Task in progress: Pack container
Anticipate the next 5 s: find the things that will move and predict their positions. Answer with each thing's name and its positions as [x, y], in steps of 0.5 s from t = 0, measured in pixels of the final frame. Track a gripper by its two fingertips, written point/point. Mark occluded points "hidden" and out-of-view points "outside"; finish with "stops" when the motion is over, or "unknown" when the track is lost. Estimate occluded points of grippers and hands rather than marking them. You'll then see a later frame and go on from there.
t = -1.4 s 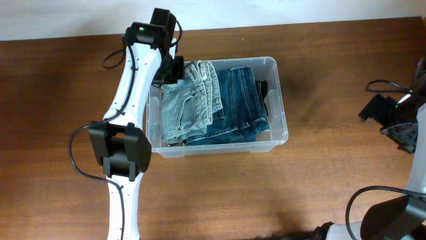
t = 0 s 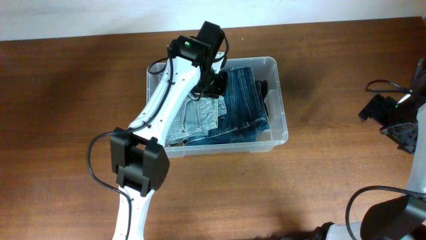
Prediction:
robot's left gripper: [214, 94]/[218, 94] [196, 62]/[232, 70] [158, 86]/[202, 100] [109, 154]/[158, 177] [112, 178]/[158, 194] [110, 176]/[156, 187] [117, 160]/[157, 169] [118, 147]/[156, 155] [111, 149]/[149, 154] [108, 152]/[145, 156] [106, 154]/[144, 156]

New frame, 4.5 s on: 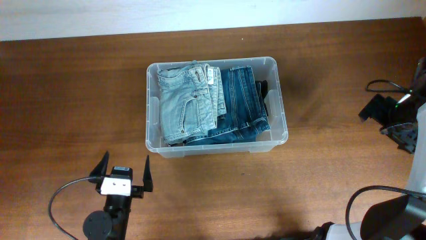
robot's right gripper: [363, 121]/[395, 145] [363, 121]/[395, 145] [363, 121]/[395, 145] [363, 121]/[395, 145] [363, 121]/[395, 145] [379, 112]/[418, 138] [361, 143]/[401, 159] [326, 137]/[361, 139] [309, 133]/[343, 129] [302, 135]/[334, 132] [295, 142]/[325, 142]

